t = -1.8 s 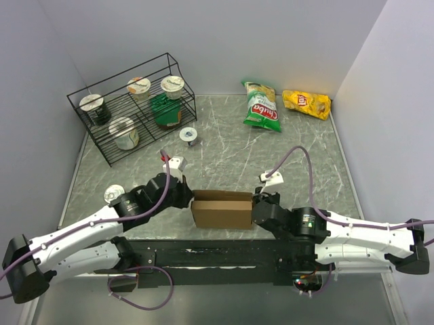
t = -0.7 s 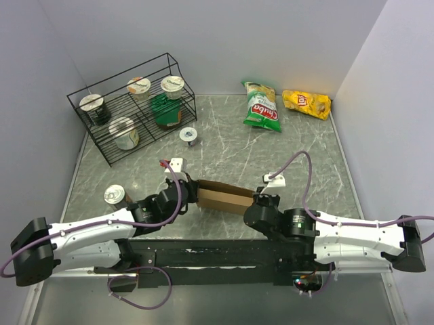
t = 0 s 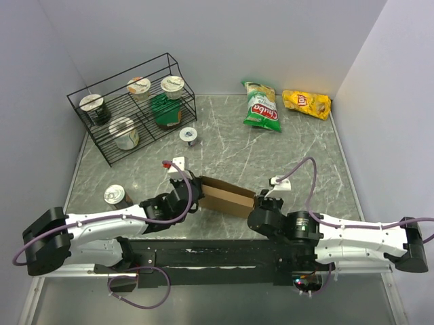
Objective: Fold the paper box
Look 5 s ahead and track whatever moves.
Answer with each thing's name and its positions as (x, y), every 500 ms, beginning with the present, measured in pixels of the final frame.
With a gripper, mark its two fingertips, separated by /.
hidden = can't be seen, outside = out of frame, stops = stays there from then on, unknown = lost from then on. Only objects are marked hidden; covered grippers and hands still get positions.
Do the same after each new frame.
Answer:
brown cardboard box: (227, 198) (231, 200) (232, 202) (229, 203) (228, 205) stops
robot's left gripper: (201, 179)/(201, 179) (204, 179)/(204, 179) (204, 180)/(204, 180) (203, 183)/(203, 183) (202, 188)/(202, 188) (200, 192)/(200, 192) (183, 182)/(202, 188) (181, 194)/(198, 198) (185, 195)/(201, 199) (179, 193)/(195, 196) (174, 191)/(190, 193)
robot's right gripper: (256, 198)/(256, 198) (257, 201)/(257, 201) (256, 204)/(256, 204) (256, 202)/(256, 202) (258, 202)/(258, 202) (258, 202)/(258, 202) (258, 203)/(258, 203) (251, 209)/(265, 205) (243, 210)/(263, 193) (220, 209)/(229, 186) (216, 215)/(220, 191)

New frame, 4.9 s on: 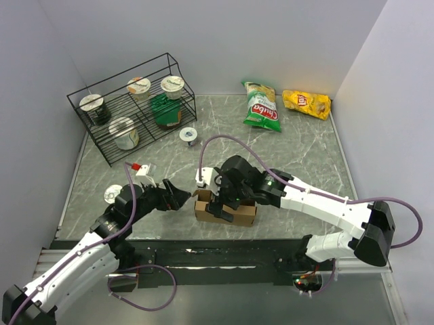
robot's left gripper: (173, 192)/(189, 193) (175, 190)/(191, 192) (177, 191)/(193, 194) (181, 184)/(192, 187) (185, 190)/(193, 194) (190, 189)/(194, 192) (193, 190)/(195, 192) (196, 191)/(196, 191) (198, 189)/(198, 189) stops
robot's right gripper: (215, 215)/(219, 191) (220, 214)/(224, 192) (221, 205)/(223, 195) stops

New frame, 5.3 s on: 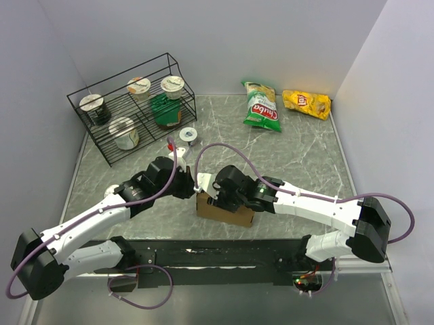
brown cardboard box: (227, 207) (227, 207) (228, 207) (229, 207) (230, 207) (234, 207) (237, 206) (237, 205) (234, 205) stops
robot's left gripper: (198, 188)/(198, 188) (198, 188)/(198, 188) (200, 189)/(200, 189) (200, 189)/(200, 189) (203, 191)/(203, 191) (207, 193)/(207, 193) (211, 196)/(211, 196) (210, 197)/(210, 197) (206, 200)/(206, 200) (201, 201)/(201, 201) (188, 210)/(198, 211)
robot's right gripper: (221, 204)/(224, 194) (221, 204)/(224, 194) (223, 204)/(225, 194) (224, 204)/(226, 194) (226, 204)/(229, 194) (230, 204)/(233, 195) (235, 205)/(236, 195) (234, 205)/(236, 195) (232, 205)/(233, 195) (228, 206)/(229, 196) (231, 203)/(233, 193)

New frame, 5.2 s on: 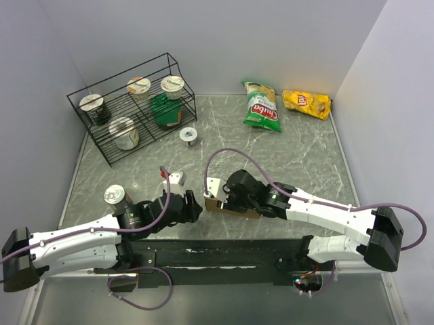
robot's left gripper: (188, 206)/(201, 207) (197, 192)/(208, 194) (203, 190)/(207, 191) (204, 189)/(206, 190) (202, 188)/(206, 189) (203, 189)/(205, 190) (205, 190)/(205, 190) (204, 189)/(204, 189) stops

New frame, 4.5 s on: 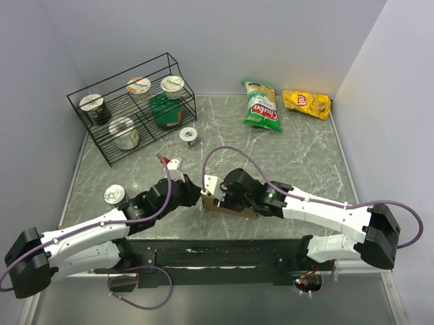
robot's right gripper: (228, 201)/(230, 192) (228, 205)/(233, 189) (252, 189)/(265, 179) (265, 193)/(274, 188) (260, 193)/(267, 188) (262, 194)/(267, 190) (264, 193)/(264, 193) (263, 193)/(263, 193) (259, 189)/(259, 189) (258, 187)/(258, 187) (258, 186)/(258, 186)

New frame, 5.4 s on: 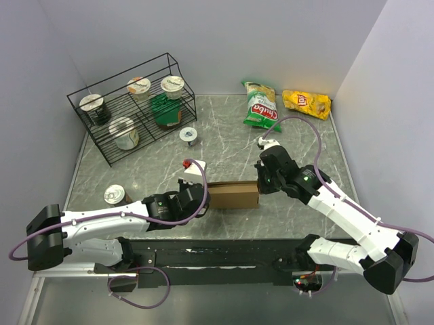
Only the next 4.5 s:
brown cardboard box: (232, 195) (234, 194) (235, 195) (236, 196) (236, 196) (236, 197) (236, 198) (237, 204) (234, 213) (229, 214)
robot's left gripper: (200, 189)/(200, 189) (202, 189)/(202, 189) (206, 189)/(206, 189) (206, 190)/(206, 190) (207, 190)/(207, 190) (207, 190)/(207, 190) (208, 190)/(208, 190) (204, 191)/(210, 192) (196, 202)/(206, 205) (188, 209)/(203, 214)
robot's right gripper: (258, 185)/(258, 185) (258, 182)/(258, 182) (263, 189)/(263, 189) (258, 191)/(270, 188) (251, 188)/(268, 183) (245, 180)/(257, 177) (247, 187)/(259, 187) (251, 191)/(263, 191) (257, 200)/(269, 200) (238, 210)/(258, 205)

